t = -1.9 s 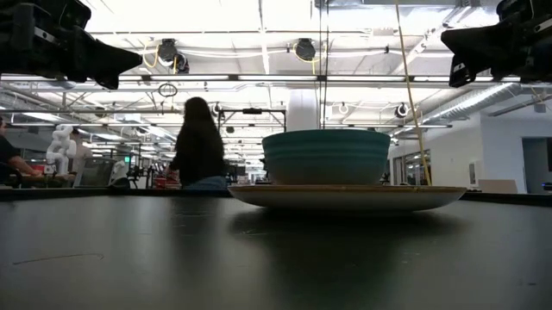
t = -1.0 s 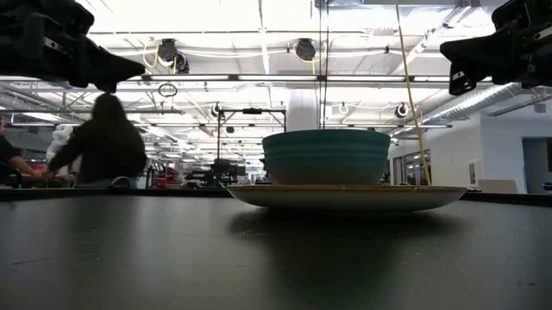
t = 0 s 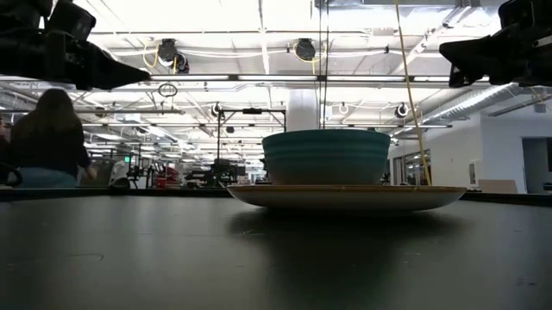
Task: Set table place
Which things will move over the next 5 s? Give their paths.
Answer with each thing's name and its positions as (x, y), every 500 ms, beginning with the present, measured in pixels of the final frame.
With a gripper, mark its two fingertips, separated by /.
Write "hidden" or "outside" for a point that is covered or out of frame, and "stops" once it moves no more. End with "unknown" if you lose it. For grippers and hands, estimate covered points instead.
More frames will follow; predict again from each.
left gripper: (150, 76)/(110, 89) (156, 72)/(112, 92) (183, 75)/(146, 88) (211, 87)/(184, 91) (240, 99)/(223, 95) (245, 93)/(227, 91) (252, 92)/(235, 92) (261, 105)/(245, 103) (265, 100)/(249, 100) (278, 97)/(262, 99) (291, 94)/(274, 97)
right gripper: (440, 48)/(451, 86) (440, 48)/(450, 87) (440, 45)/(450, 83) (440, 42)/(451, 79) (441, 38)/(451, 74) stops

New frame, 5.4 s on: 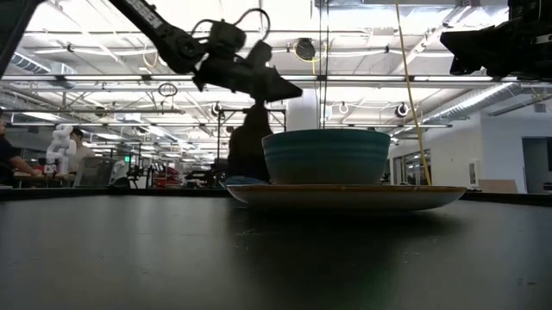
left gripper: (302, 92)/(285, 96) (310, 100)/(293, 103) (307, 108)/(292, 108) (303, 122)/(287, 120) (297, 144)/(284, 139) (290, 152)/(279, 148) (287, 155)/(276, 150) (288, 162)/(278, 157) (290, 170)/(280, 165) stops

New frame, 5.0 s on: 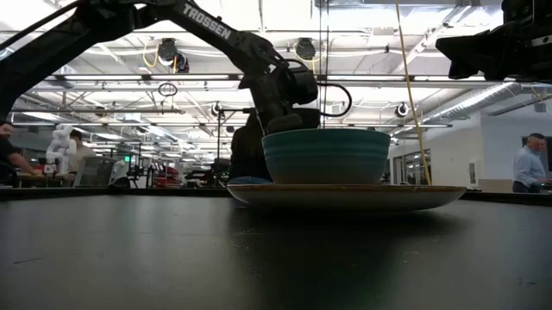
left gripper: (292, 173)/(282, 168) (289, 177)/(280, 172) (286, 182)/(277, 177) (283, 186)/(275, 181) (281, 189)/(274, 184) (279, 191)/(273, 187) (281, 189)/(273, 183) (285, 178)/(276, 173) (286, 177)/(277, 172) (284, 155)/(275, 150) (277, 101)/(268, 98)
right gripper: (436, 43)/(450, 77) (436, 41)/(450, 76) (436, 39)/(450, 75) (437, 37)/(450, 73) (438, 31)/(451, 69) (439, 26)/(452, 65) (438, 28)/(451, 66) stops

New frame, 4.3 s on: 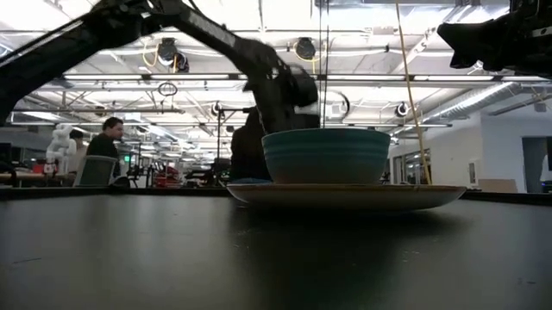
left gripper: (287, 177)/(278, 171) (280, 123)/(271, 119) (272, 69)/(264, 67) (262, 27)/(254, 27) (237, 32)/(230, 35) (213, 37)/(207, 44) (192, 52)/(186, 61) (183, 67)/(178, 78) (181, 72)/(169, 86) (179, 72)/(155, 92) (177, 73)/(144, 97)

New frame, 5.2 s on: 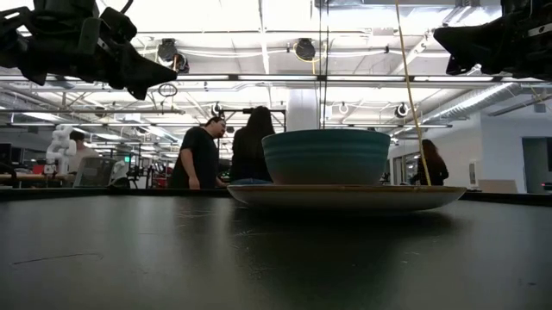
left gripper: (177, 76)/(143, 98) (177, 76)/(143, 98) (177, 80)/(142, 100) (177, 89)/(139, 103) (177, 92)/(137, 103) (176, 96)/(137, 105) stops
right gripper: (434, 34)/(448, 72) (414, 59)/(426, 74) (391, 75)/(397, 76) (366, 81)/(370, 82) (355, 96)/(359, 97) (336, 88)/(339, 89) (317, 84)/(320, 85) (303, 93)/(307, 94) (289, 102)/(293, 104) (283, 103)/(288, 104) (278, 99)/(283, 100)

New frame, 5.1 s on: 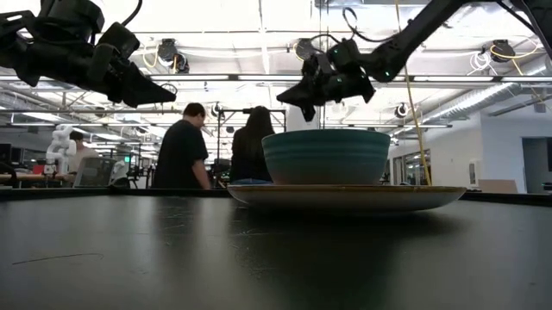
left gripper: (176, 97)/(136, 106) (176, 97)/(136, 105) (175, 98)/(136, 106) (174, 102)/(135, 108) (174, 103)/(135, 109) (173, 105)/(134, 110) (172, 107)/(134, 111) (172, 110)/(134, 113) stops
right gripper: (277, 97)/(281, 99) (270, 109)/(275, 110) (282, 139)/(284, 141) (312, 150)/(301, 151) (308, 147)/(291, 147) (309, 150)/(290, 150) (309, 160)/(291, 160) (305, 166)/(291, 166) (303, 168)/(290, 168) (300, 170)/(288, 169) (298, 172)/(287, 171)

